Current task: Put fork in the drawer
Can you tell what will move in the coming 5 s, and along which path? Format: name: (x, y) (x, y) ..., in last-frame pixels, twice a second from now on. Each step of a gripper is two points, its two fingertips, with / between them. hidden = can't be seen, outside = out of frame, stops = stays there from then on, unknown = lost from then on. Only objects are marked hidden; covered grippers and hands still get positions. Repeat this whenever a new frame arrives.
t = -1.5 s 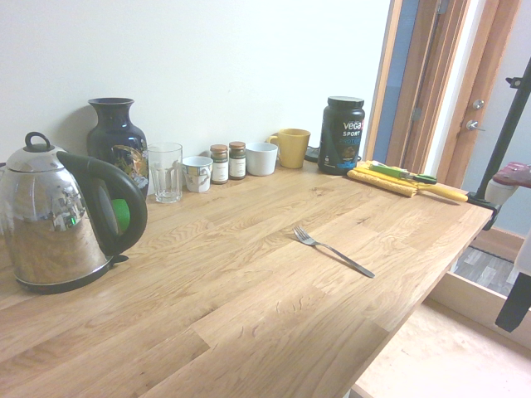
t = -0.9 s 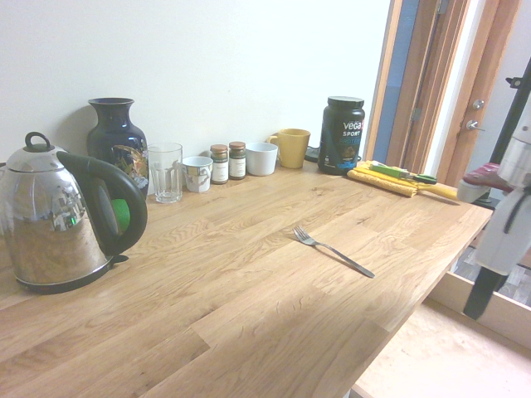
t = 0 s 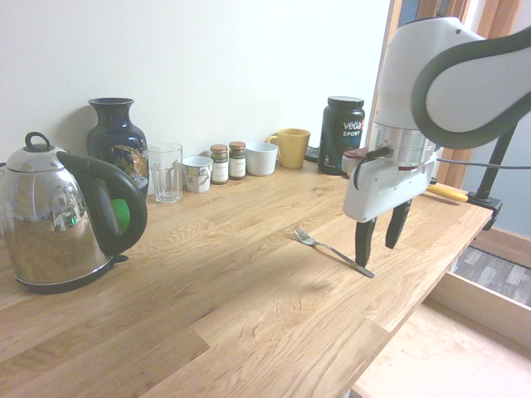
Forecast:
silver fork: (331, 250) (331, 250) (331, 250) (331, 250) (330, 250) (327, 252) (328, 235) (338, 227) (345, 224) (350, 220) (365, 241)
robot gripper: (361, 266)/(389, 247) (341, 263)/(369, 246) (322, 260)/(349, 245) (331, 257)/(347, 248) (335, 258)/(341, 255) (333, 260)/(339, 257) (335, 233)/(340, 231) (344, 223)/(348, 221) (352, 219)/(357, 217) (356, 212)/(361, 211) (356, 206)/(360, 204)

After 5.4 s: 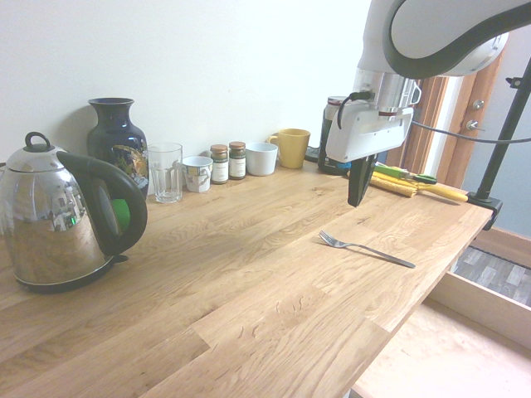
silver fork: (364, 249) (364, 249) (364, 249) (364, 249) (364, 249) (364, 249) (364, 249) (362, 249) (357, 243) (353, 227) (374, 230)
robot gripper: (353, 206)/(357, 205) (363, 228)/(368, 226) (359, 240)/(370, 231) (355, 253)/(372, 236) (352, 255)/(369, 239) (350, 255)/(364, 241) (349, 254)/(360, 244) (350, 252)/(357, 246) (348, 244)/(352, 241) (343, 228)/(347, 225) (366, 232)/(370, 228)

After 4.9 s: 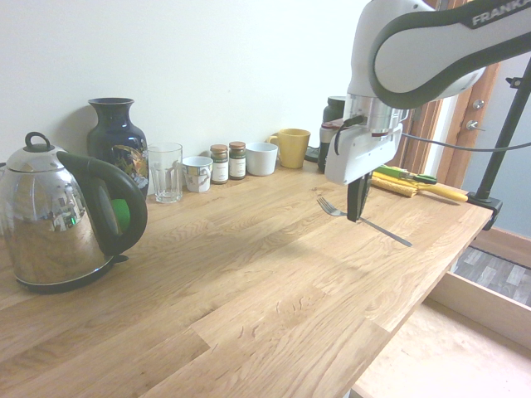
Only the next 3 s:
silver fork: (363, 221) (422, 269) (481, 318) (512, 357) (470, 373) (454, 378) (450, 381)
robot gripper: (353, 221)/(357, 218) (418, 273)/(423, 269) (484, 324)/(488, 320) (516, 366)/(520, 362) (475, 381)/(480, 376) (461, 388)/(466, 383) (458, 391)/(467, 382)

